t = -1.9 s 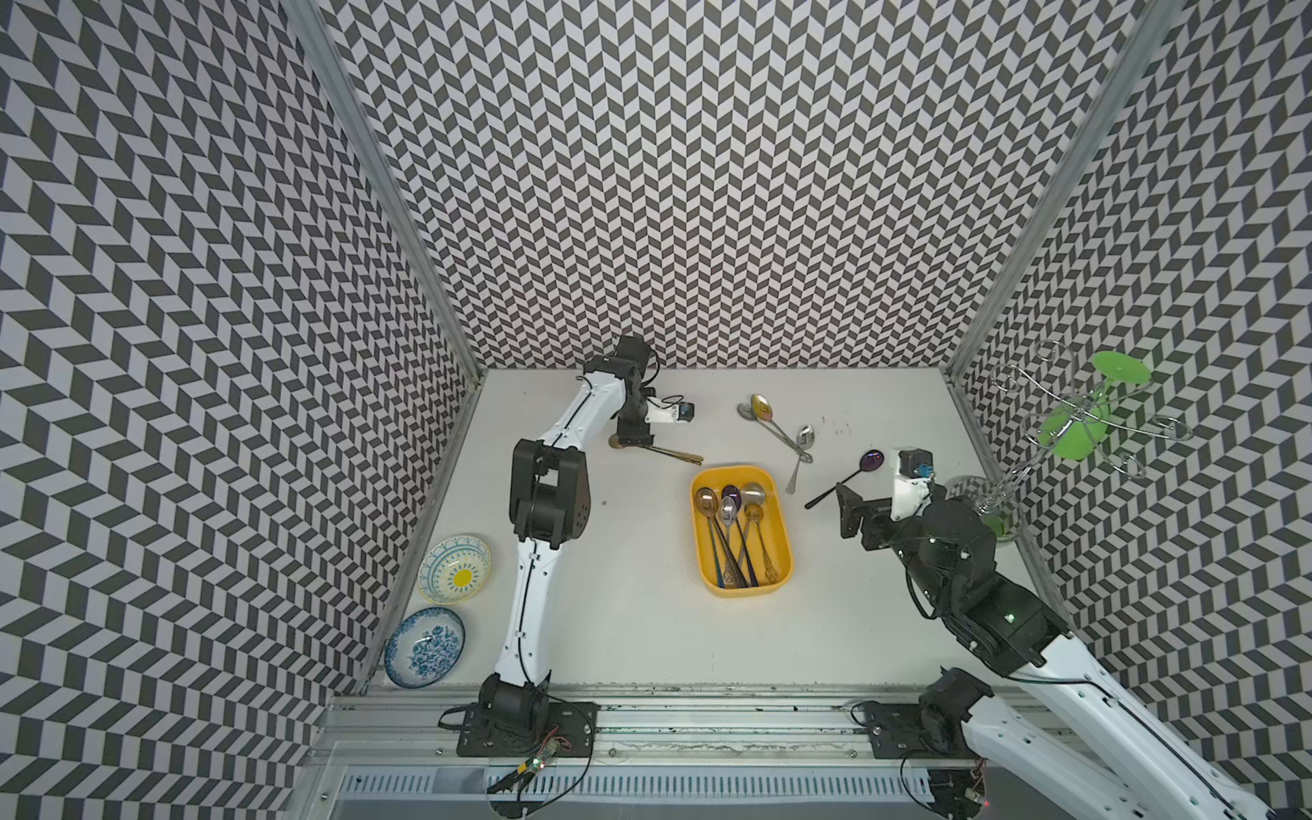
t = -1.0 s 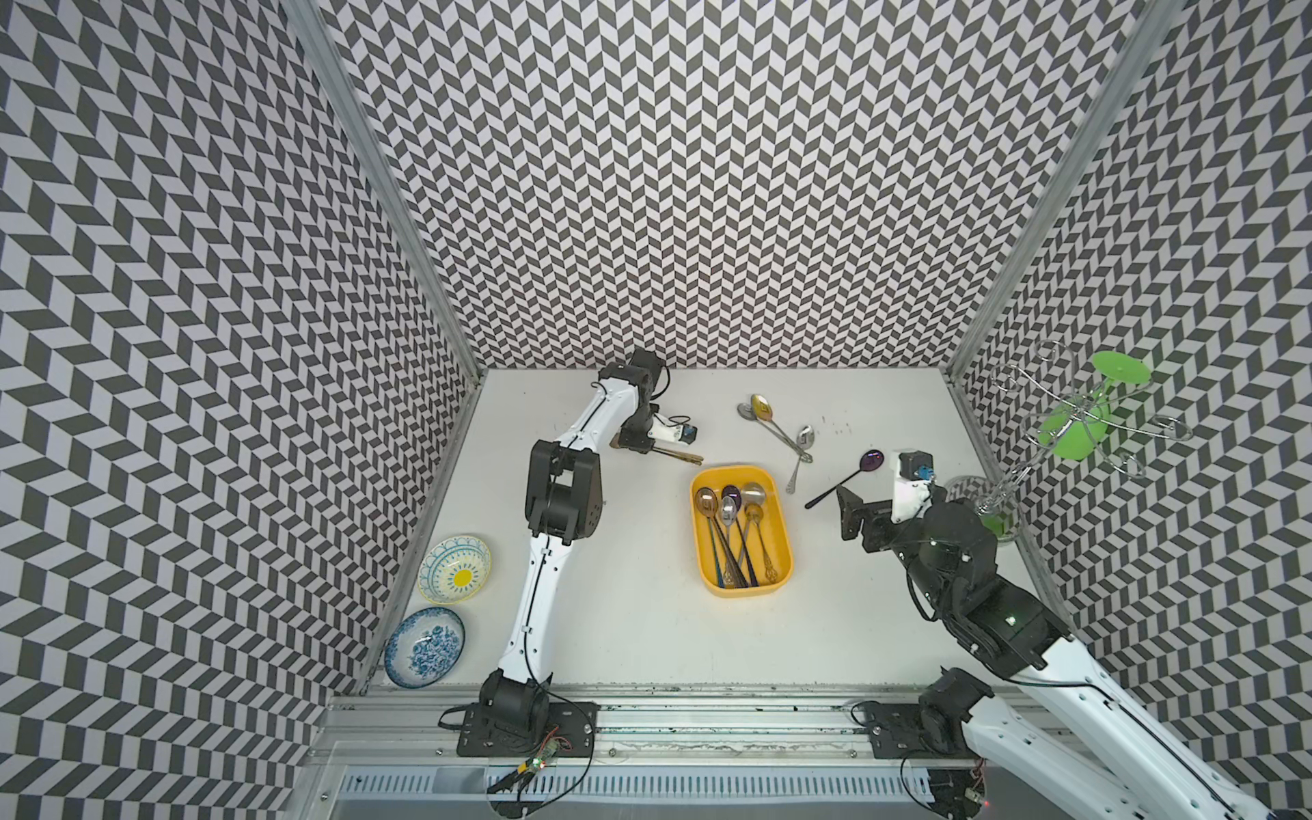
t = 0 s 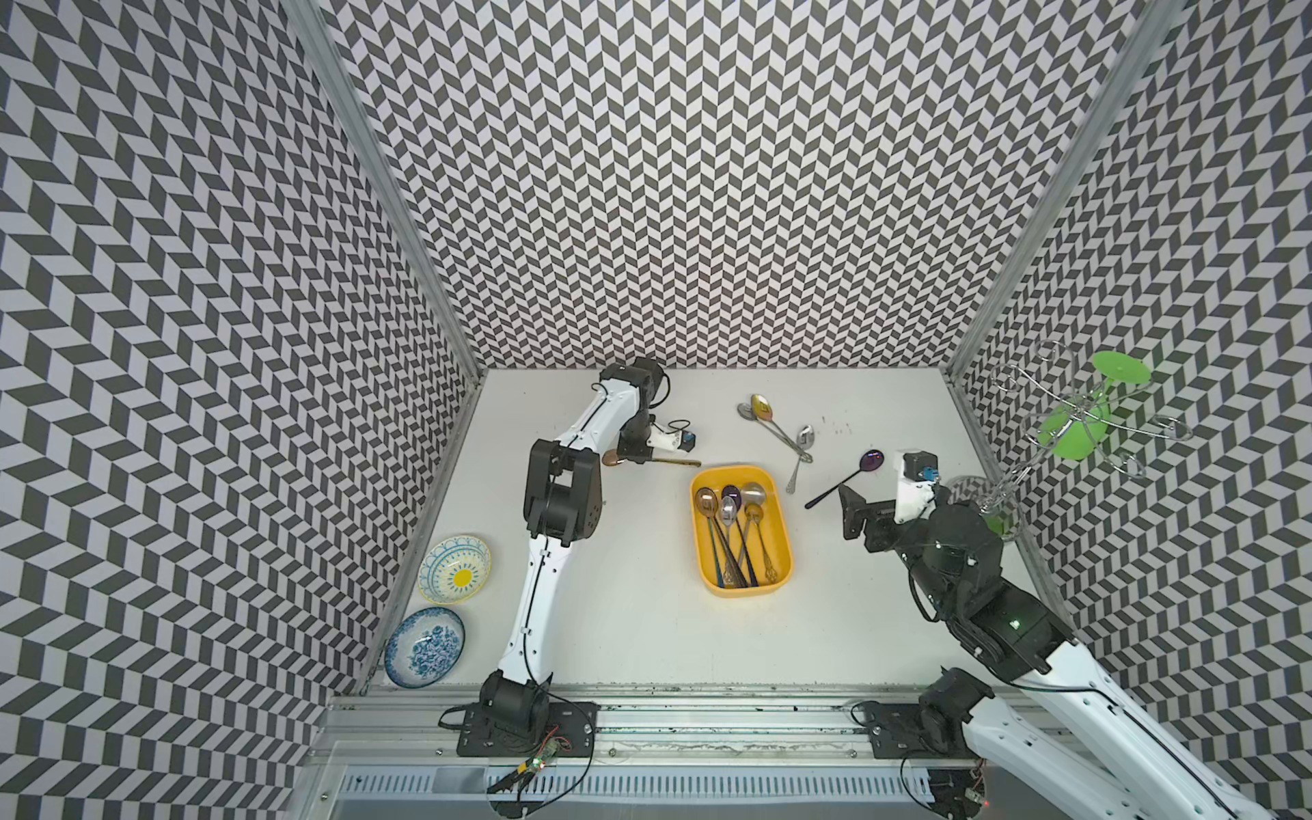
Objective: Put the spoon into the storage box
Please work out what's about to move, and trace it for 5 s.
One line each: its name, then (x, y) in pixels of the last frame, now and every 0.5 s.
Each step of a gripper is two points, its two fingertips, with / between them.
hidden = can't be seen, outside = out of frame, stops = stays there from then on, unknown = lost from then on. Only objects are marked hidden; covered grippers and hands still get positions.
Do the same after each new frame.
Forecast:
copper spoon: (650, 459) (657, 433) (681, 450) (721, 505) (736, 536) (729, 539) stops
robot's left gripper: (641, 458)/(641, 461) (645, 408)/(644, 412) (675, 440)/(672, 443) (732, 478)/(728, 481) (728, 508)/(724, 510) (735, 514)/(720, 521) (766, 469)/(731, 488) (759, 415)/(732, 466) (692, 373)/(718, 429) (614, 404)/(658, 438) (572, 406)/(621, 428)
robot's right gripper: (840, 487)/(899, 478) (842, 486)/(902, 477) (844, 485)/(904, 477) (846, 484)/(907, 477) (848, 482)/(909, 475) (848, 482)/(910, 475) (847, 482)/(909, 475) (826, 485)/(884, 476) (780, 441)/(828, 433) (759, 420)/(793, 417) (766, 421)/(792, 420)

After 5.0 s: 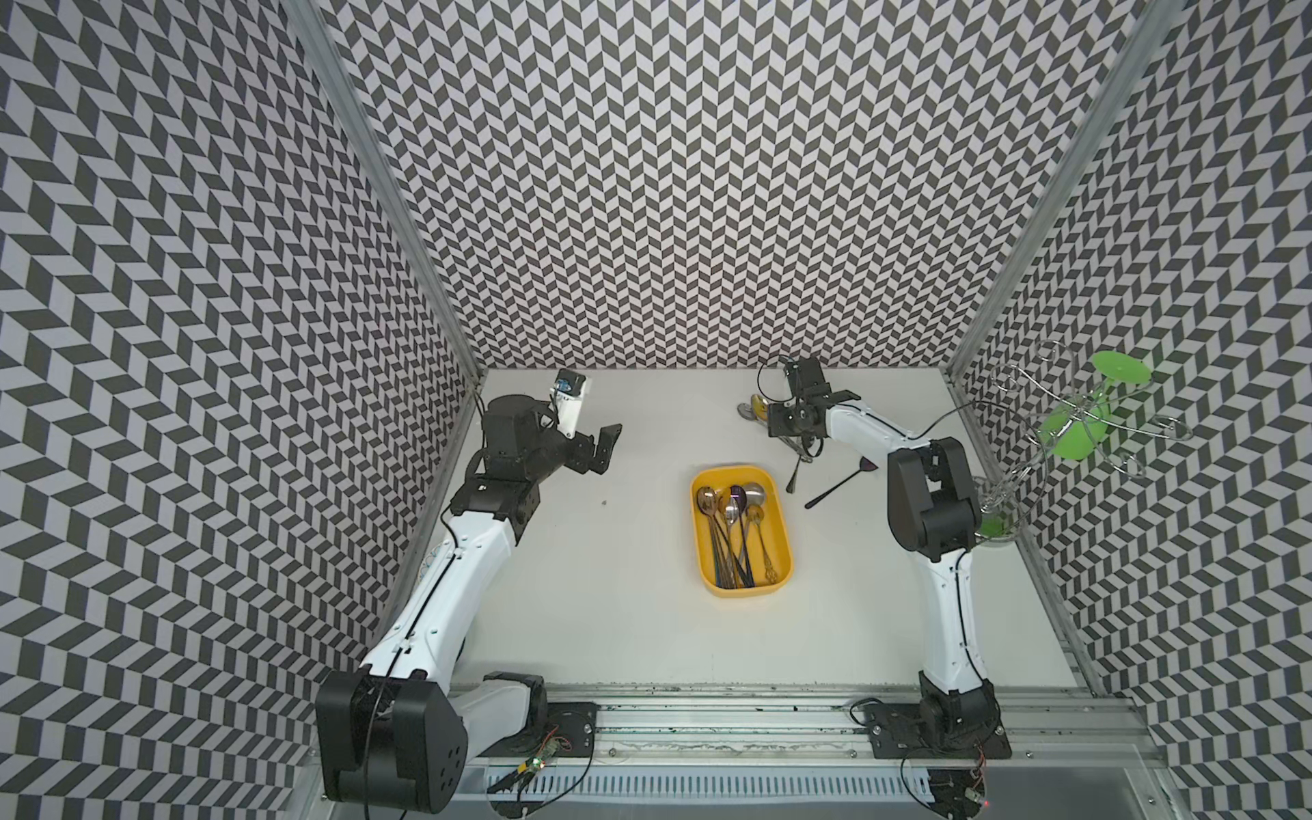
ornate spoon with gold bowl: (779, 426) (782, 434) (784, 441) (787, 449) (795, 471) (782, 494) stops
robot's left gripper: (571, 406)/(620, 428) (568, 406)/(616, 426) (562, 407)/(611, 426) (556, 407)/(605, 424) (545, 406)/(595, 421) (539, 409)/(589, 422) (535, 409)/(585, 421) stops
robot's right gripper: (767, 422)/(792, 422) (768, 415)/(784, 414) (776, 422)/(783, 421) (785, 434)/(787, 434) (791, 462)/(792, 462) (782, 462)/(783, 462) (775, 472)/(790, 472) (785, 483)/(801, 482) (772, 497)/(788, 496) stops

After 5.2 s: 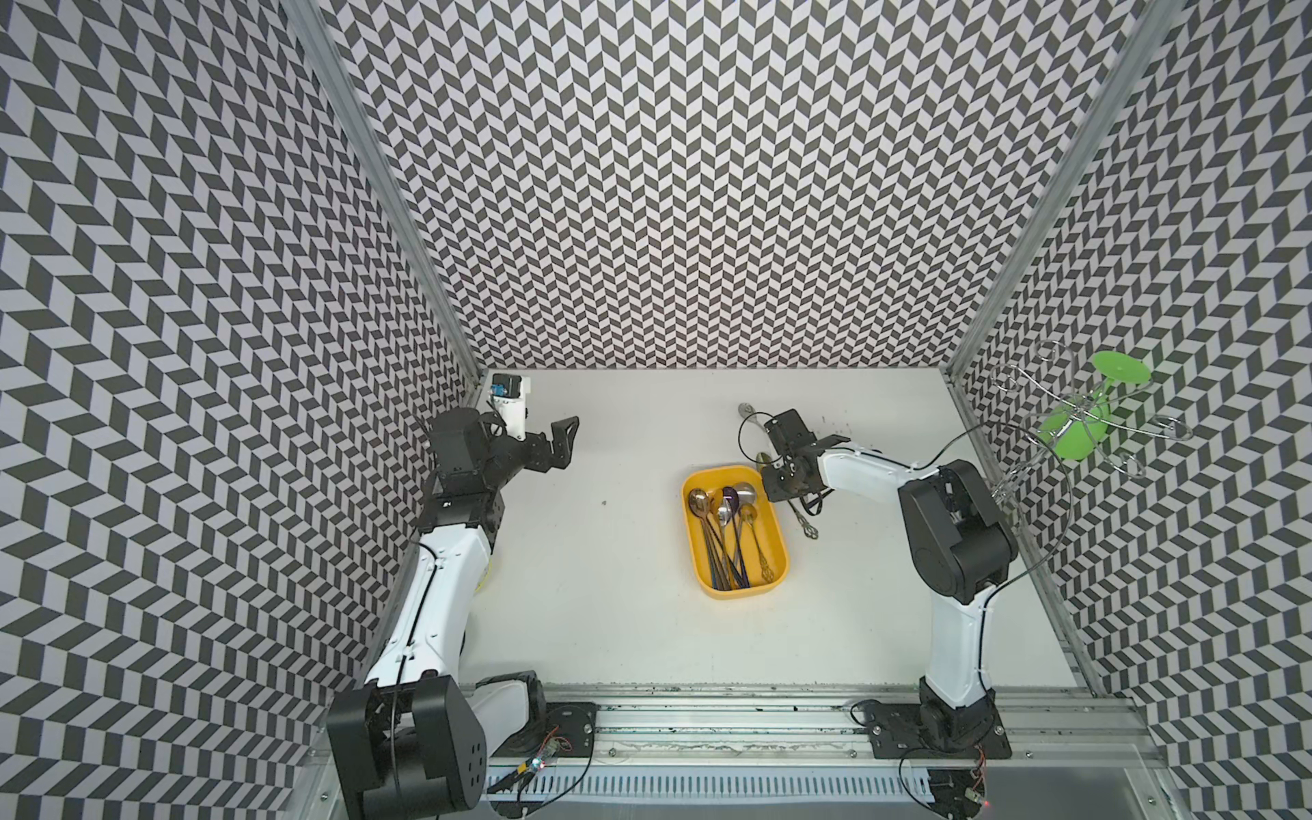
ornate spoon with gold bowl: (787, 496) (792, 509) (782, 511) (763, 514) (754, 537) stops
matte silver spoon: (763, 426) (763, 426) (763, 426) (763, 426) (763, 426) (763, 426) (763, 426) (763, 426) (763, 426) (763, 428) (776, 454)
robot's right gripper: (776, 488)/(783, 487) (788, 498)/(789, 497) (788, 485)/(789, 484) (745, 492)/(746, 492) (734, 491)/(747, 489) (743, 454)/(770, 452) (749, 408)/(781, 407) (740, 410)/(771, 407) (740, 424)/(767, 420) (755, 429)/(764, 428) (774, 452)/(775, 451)

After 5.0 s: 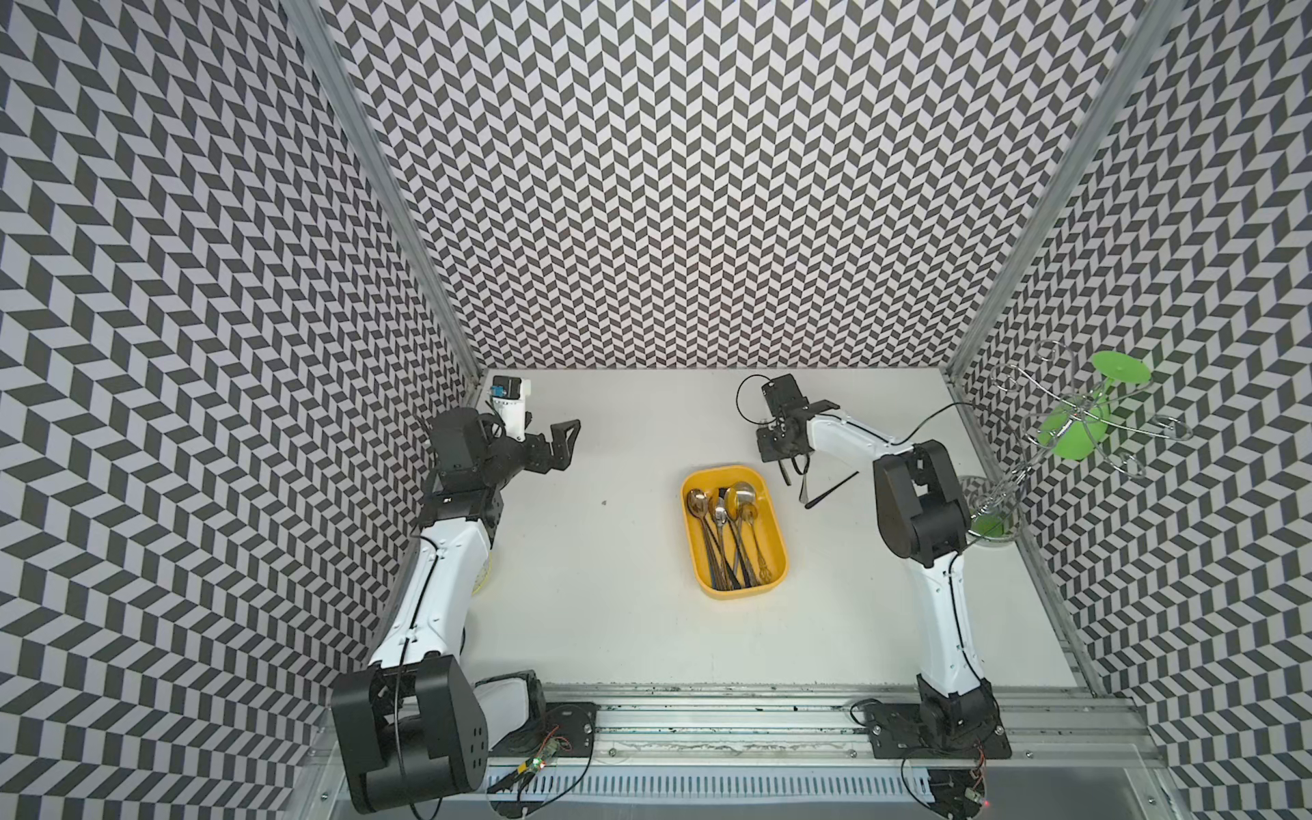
matte silver spoon: (775, 451) (790, 493) (799, 525) (784, 513) (749, 521) (747, 530) stops
robot's left gripper: (530, 415)/(577, 423) (530, 416)/(577, 424) (530, 416)/(577, 424) (528, 416)/(575, 423) (539, 414)/(584, 427) (561, 418)/(602, 439) (594, 425)/(629, 459) (624, 444)/(652, 487) (636, 456)/(660, 500) stops
robot's right gripper: (774, 450)/(775, 450) (785, 502)/(786, 502) (795, 525)/(796, 525) (777, 502)/(778, 502) (743, 516)/(744, 516) (733, 503)/(756, 504) (776, 450)/(805, 453) (787, 425)/(819, 428) (796, 428)/(824, 432) (803, 441)/(826, 446) (804, 441)/(809, 442)

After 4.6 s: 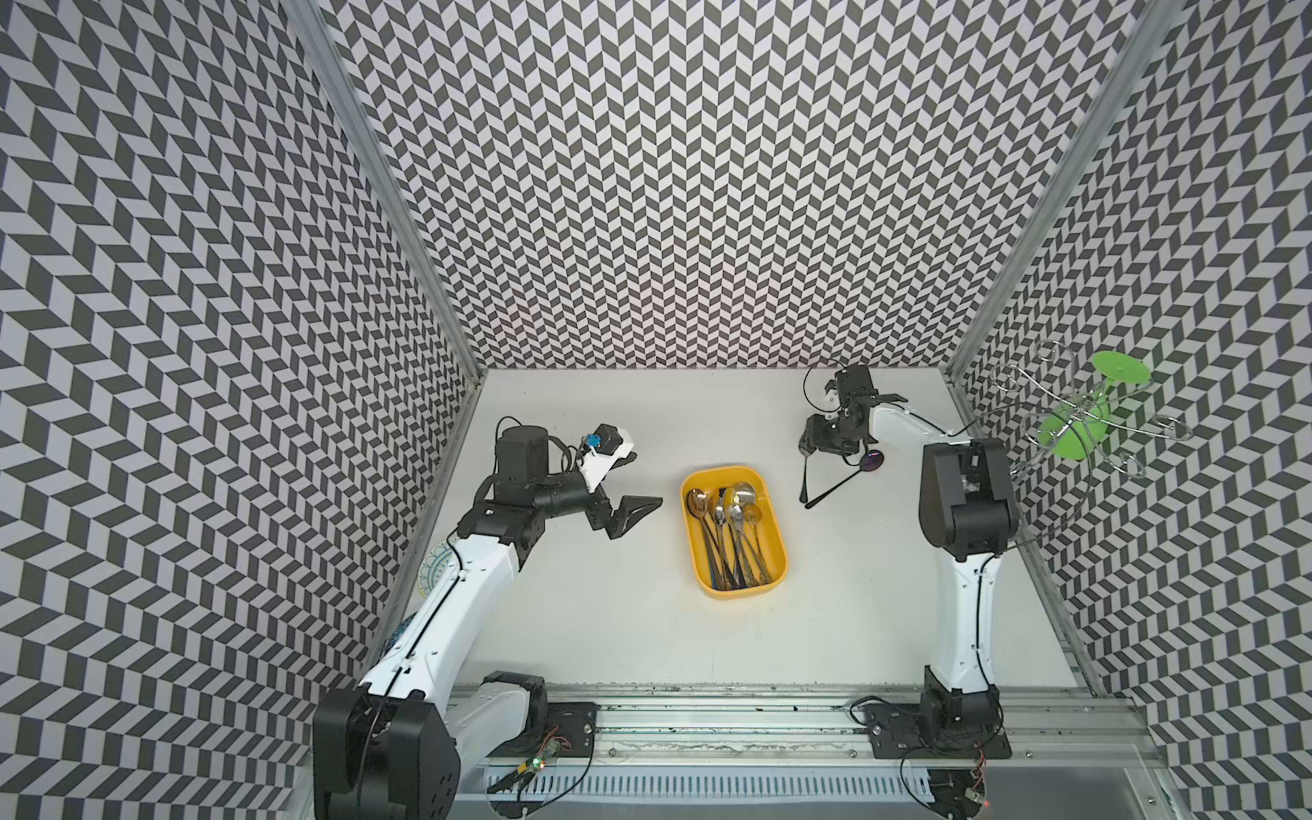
shiny silver spoon: (806, 465) (797, 469) (789, 474) (781, 478) (756, 505) (737, 527) (732, 537) stops
robot's right gripper: (801, 441)/(821, 446) (805, 438)/(806, 438) (804, 451)/(806, 452) (782, 451)/(783, 451) (726, 491)/(727, 490) (720, 495)/(741, 489) (746, 473)/(787, 472) (794, 441)/(834, 457) (823, 447)/(855, 469) (843, 459)/(866, 475) (848, 470)/(867, 483)

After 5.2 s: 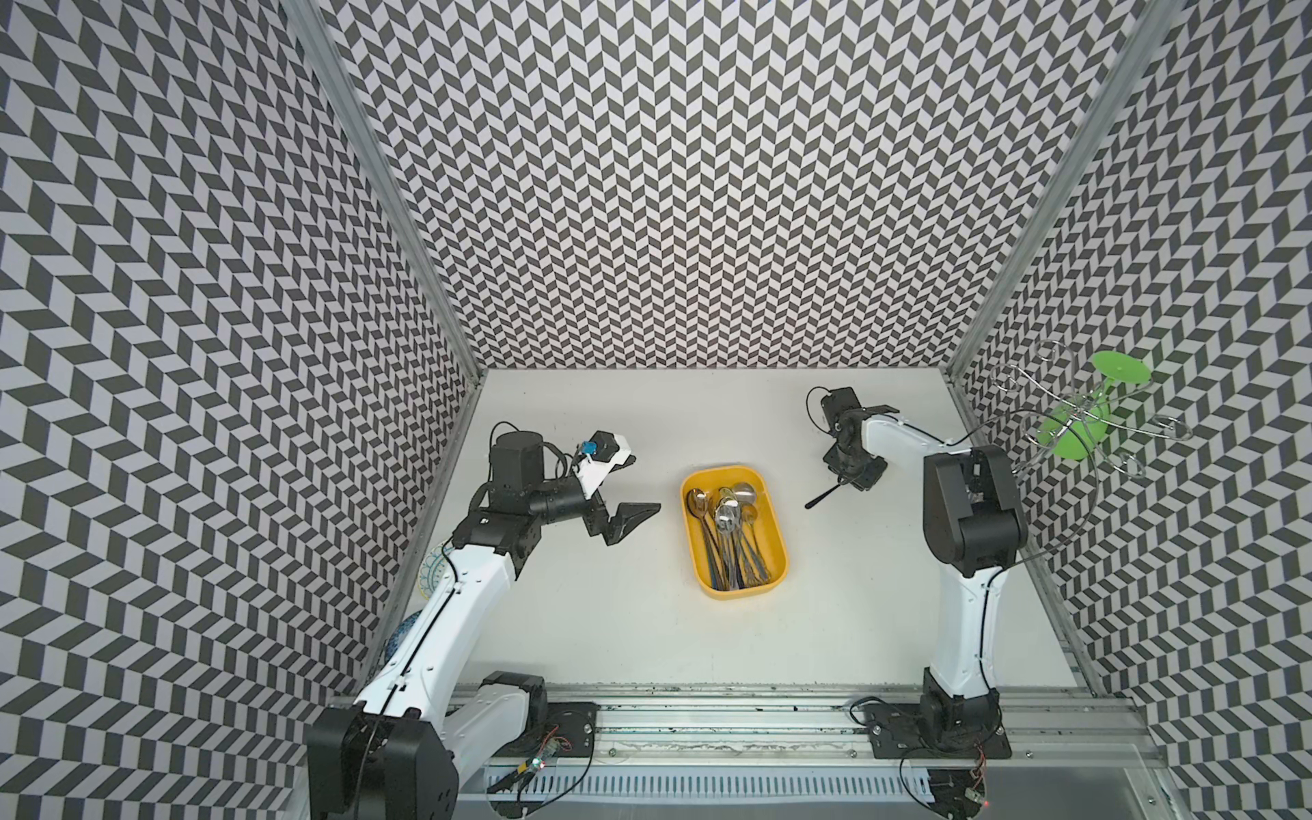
dark purple spoon: (847, 476) (845, 480) (837, 485) (822, 489) (793, 486) (761, 511) (748, 531) stops
robot's left gripper: (635, 459)/(659, 506) (635, 460)/(659, 506) (635, 459)/(659, 506) (635, 459)/(659, 506) (633, 458)/(657, 505) (631, 458)/(656, 504) (631, 458)/(656, 504) (629, 457)/(655, 502) (610, 442)/(646, 478) (559, 425)/(610, 437) (538, 448)/(589, 453)
robot's right gripper: (849, 472)/(864, 482) (853, 471)/(854, 472) (848, 475)/(849, 475) (827, 469)/(828, 469) (798, 463)/(799, 463) (762, 478)/(764, 478) (764, 508)/(767, 508) (742, 502)/(796, 491) (772, 486)/(831, 474) (815, 479)/(878, 473) (855, 467)/(918, 471)

